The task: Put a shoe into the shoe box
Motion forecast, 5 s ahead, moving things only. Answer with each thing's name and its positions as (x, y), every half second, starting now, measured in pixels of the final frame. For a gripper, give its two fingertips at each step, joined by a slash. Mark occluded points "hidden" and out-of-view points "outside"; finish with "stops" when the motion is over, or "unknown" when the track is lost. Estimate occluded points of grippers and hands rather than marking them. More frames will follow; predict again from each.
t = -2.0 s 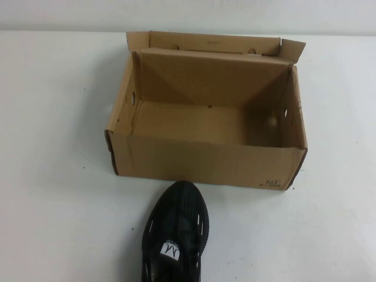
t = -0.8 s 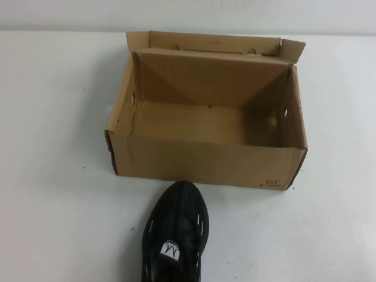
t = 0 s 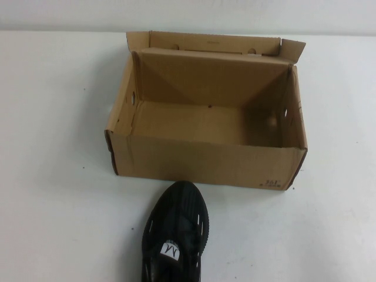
black sneaker: (175, 240) (175, 240) (175, 240) (175, 240) (175, 240) (175, 240) (175, 240) (167, 239) (153, 220) (153, 172) (153, 124)
robot's left gripper: outside outside outside outside outside outside outside outside outside outside/(21, 207) (32, 132)/(63, 170)
robot's right gripper: outside outside outside outside outside (232, 227)/(232, 227) (158, 280)/(167, 238) (179, 241)/(181, 235) (135, 187)/(136, 184) (150, 103)/(151, 101) (168, 70)/(169, 68)

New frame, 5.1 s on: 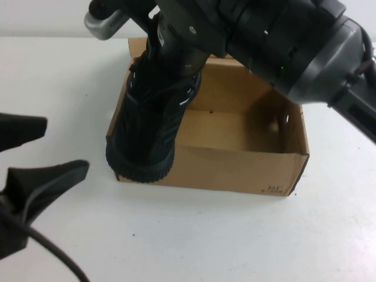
black sneaker: (153, 115) (166, 101) (177, 91) (180, 89) (183, 89) (187, 102) (139, 97) (125, 112) (109, 112) stops
robot's left gripper: (44, 126)/(74, 165) (126, 96)/(154, 129) (159, 59)/(191, 87) (171, 62)/(202, 86) (190, 69)/(193, 71) (202, 84)/(205, 87) (149, 67)/(153, 70) (101, 88)/(102, 92) (84, 87)/(85, 91) stops
robot's right gripper: (168, 67)/(170, 65) (188, 59)/(190, 58) (197, 46)/(199, 45) (197, 46)/(199, 45) (197, 42)/(199, 41) (174, 28)/(201, 12) outside (216, 102)/(223, 68) (173, 119)/(184, 65) (160, 97)/(170, 44) (163, 86)/(170, 47)

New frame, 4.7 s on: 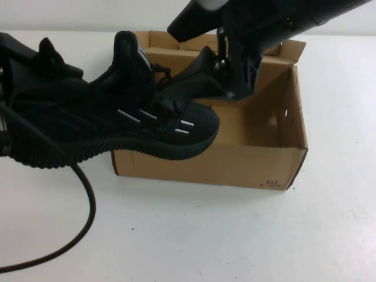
black sneaker: (110, 113) (110, 113) (110, 113) (109, 115) (105, 120) (147, 133) (201, 64) (198, 78) (203, 92) (207, 94) (208, 110)
brown cardboard shoe box: (208, 112) (208, 112) (208, 112) (208, 112) (208, 112) (208, 112) (209, 113) (208, 114) (211, 112) (215, 109) (215, 109)
robot's left gripper: (83, 87)/(85, 91) (83, 87)/(85, 91) (83, 87)/(85, 91) (83, 87)/(84, 91) (81, 81)/(87, 96) (46, 46)/(79, 67) (39, 75)/(40, 76) (38, 76)/(39, 76) (43, 80)/(44, 80) (45, 83)/(45, 83) (46, 85)/(46, 85)
robot's right gripper: (167, 87)/(175, 39) (152, 80)/(160, 44) (150, 87)/(157, 50) (137, 102)/(141, 81) (139, 94)/(140, 92) (166, 99)/(166, 97) (214, 35)/(215, 34) (203, 65)/(204, 64) (209, 76)/(210, 75) (210, 75)/(211, 74) (205, 76)/(212, 70)

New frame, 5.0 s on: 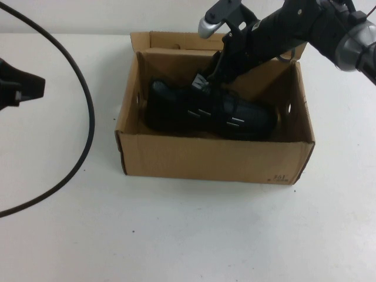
robot's left gripper: (46, 85)/(46, 85) (37, 90)/(37, 90) outside outside outside outside outside outside outside outside outside
robot's right gripper: (205, 76)/(212, 70) (210, 38)/(215, 34) outside outside outside outside outside outside outside stops

